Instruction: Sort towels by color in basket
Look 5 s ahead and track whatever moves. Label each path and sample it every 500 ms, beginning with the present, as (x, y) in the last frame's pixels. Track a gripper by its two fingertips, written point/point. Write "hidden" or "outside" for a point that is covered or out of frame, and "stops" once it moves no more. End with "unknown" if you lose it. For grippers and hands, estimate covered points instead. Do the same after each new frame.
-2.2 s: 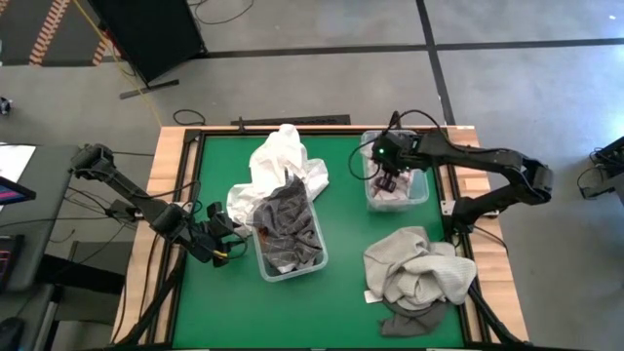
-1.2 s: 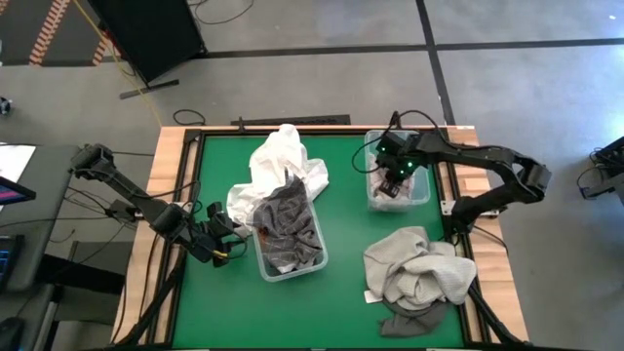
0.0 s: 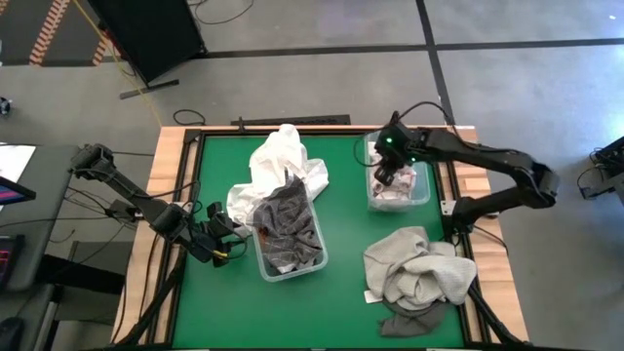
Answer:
large clear plastic basket: (288, 236) (288, 236) (288, 236) (288, 236) (288, 236) (288, 236) (288, 236) (278, 243) (263, 254) (251, 264) (245, 270)
dark grey towel: (288, 226) (288, 226) (288, 226) (288, 226) (288, 226) (288, 226) (288, 226) (278, 233) (262, 245) (250, 254) (245, 260)
robot's left gripper: (241, 227)/(243, 241) (241, 227)/(243, 241) (246, 234)/(245, 250) (250, 252)/(244, 269) (263, 255)/(256, 272) (270, 268)/(261, 283) (278, 272)/(270, 287) (268, 281)/(265, 285) (245, 303)/(243, 307) (230, 314)/(228, 318) (234, 314)/(229, 331)
robot's right gripper: (378, 164)/(383, 158) (386, 179)/(389, 174) (385, 172)/(389, 167) (382, 170)/(386, 162) (356, 189)/(359, 174) (336, 209)/(337, 193) (334, 211)/(335, 195) (335, 212)/(335, 196) (332, 209)/(332, 193) (315, 197)/(316, 182) (299, 187)/(300, 172)

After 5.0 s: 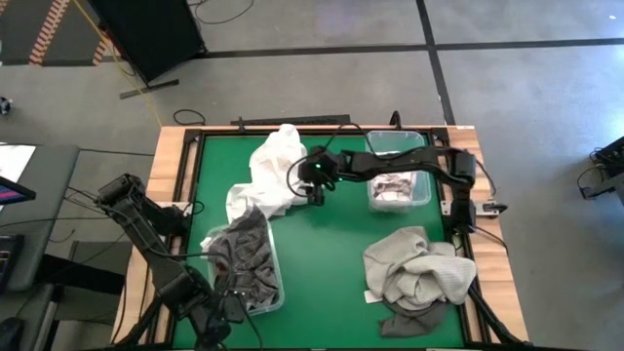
white towel: (275, 187) (275, 187) (278, 190) (287, 194) (298, 200) (342, 174) (321, 182) (320, 198) stops
white towel: (285, 162) (285, 162) (287, 162) (291, 164) (294, 165) stops
robot's left gripper: (234, 314)/(229, 331) (235, 326)/(226, 349) (236, 326)/(226, 349) (236, 321)/(226, 343) (235, 316)/(226, 339) (236, 315)/(227, 337) (237, 311)/(228, 334) (237, 311)/(228, 333) (237, 310)/(229, 332) stops
robot's right gripper: (299, 187)/(300, 172) (288, 188)/(291, 167) (300, 194)/(302, 179) (318, 199)/(318, 197) (332, 199)/(332, 198) (340, 143)/(340, 143) (324, 186)/(324, 185) (323, 208)/(323, 207) (328, 220)/(326, 202) (329, 219)/(329, 203) (329, 217)/(329, 216)

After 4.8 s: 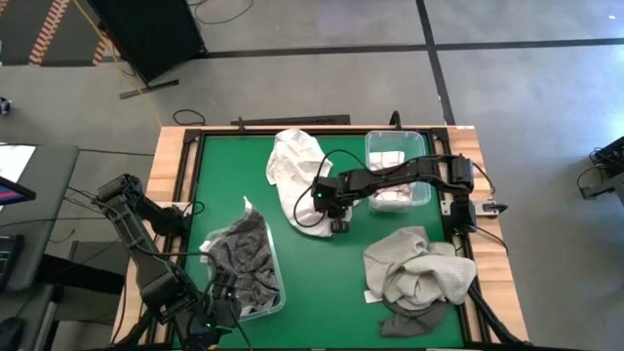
white towel: (321, 195) (325, 189) (357, 156) (387, 152) (391, 164) (395, 173) stops
robot's left gripper: (239, 308)/(231, 330) (242, 305)/(234, 327) (249, 298)/(242, 320) (256, 301)/(247, 322) stops
robot's right gripper: (329, 217)/(329, 214) (326, 205)/(326, 204) (373, 156)/(373, 155) (399, 155)/(399, 154) (396, 178)/(397, 177) (392, 191)/(393, 190) (390, 193)/(395, 185) (381, 182)/(388, 170) (366, 173)/(371, 160) (344, 176)/(348, 161) (315, 174)/(319, 161)

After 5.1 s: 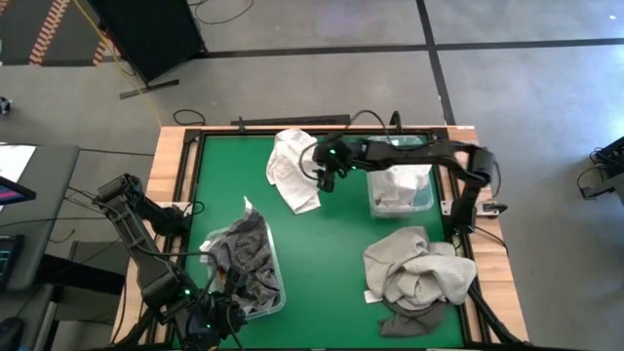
white towel: (297, 169) (296, 170) (298, 175) (302, 187) (340, 163) (380, 137) (389, 137) (385, 151) (383, 159) stops
robot's right gripper: (312, 172)/(316, 160) (306, 189)/(309, 177) (312, 191)/(312, 191) (311, 193)/(311, 192) (359, 134)/(359, 134) (405, 104)/(406, 104) (420, 104)/(420, 104) (424, 125)/(424, 125) (420, 154)/(420, 154) (397, 171)/(397, 171) (390, 188)/(391, 187)

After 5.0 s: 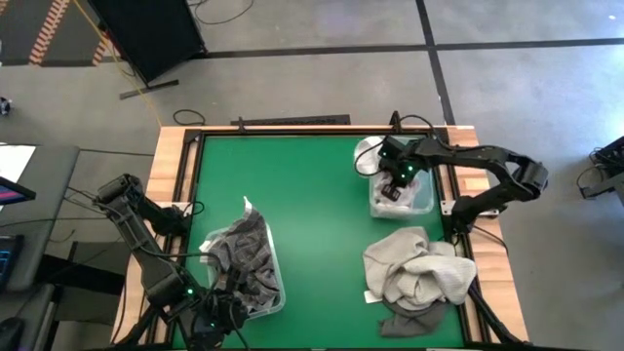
white towel: (384, 163) (384, 163) (385, 164) (385, 164) (385, 163) (387, 162) (387, 165) (392, 172) stops
robot's right gripper: (390, 188)/(391, 187) (387, 182)/(388, 180) (387, 174)/(392, 164) (375, 171)/(381, 157) (364, 183)/(367, 167) (374, 174)/(378, 162) (380, 175)/(381, 174) (378, 193)/(378, 191) (379, 191)/(381, 187) (382, 188)/(386, 176) (373, 174)/(377, 161)

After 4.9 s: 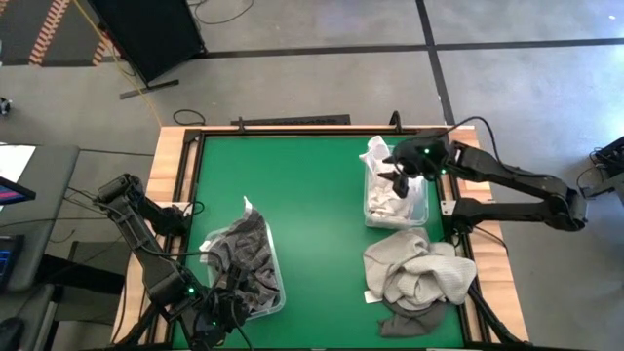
robot's left gripper: (258, 293)/(251, 314) (258, 293)/(251, 314) (258, 293)/(251, 314) (258, 293)/(251, 314) (258, 293)/(251, 314) (258, 293)/(251, 314) (258, 293)/(251, 314) (258, 293)/(251, 314) (259, 292)/(252, 313) (262, 289)/(254, 309) (270, 286)/(260, 304)
robot's right gripper: (377, 176)/(381, 164) (360, 173)/(364, 160) (363, 161)/(364, 159) (374, 166)/(374, 166) (391, 185)/(391, 185) (385, 195)/(385, 195) (380, 194)/(383, 186) (387, 194)/(390, 181) (410, 242)/(407, 230) (423, 267)/(422, 254) (420, 285)/(422, 272)

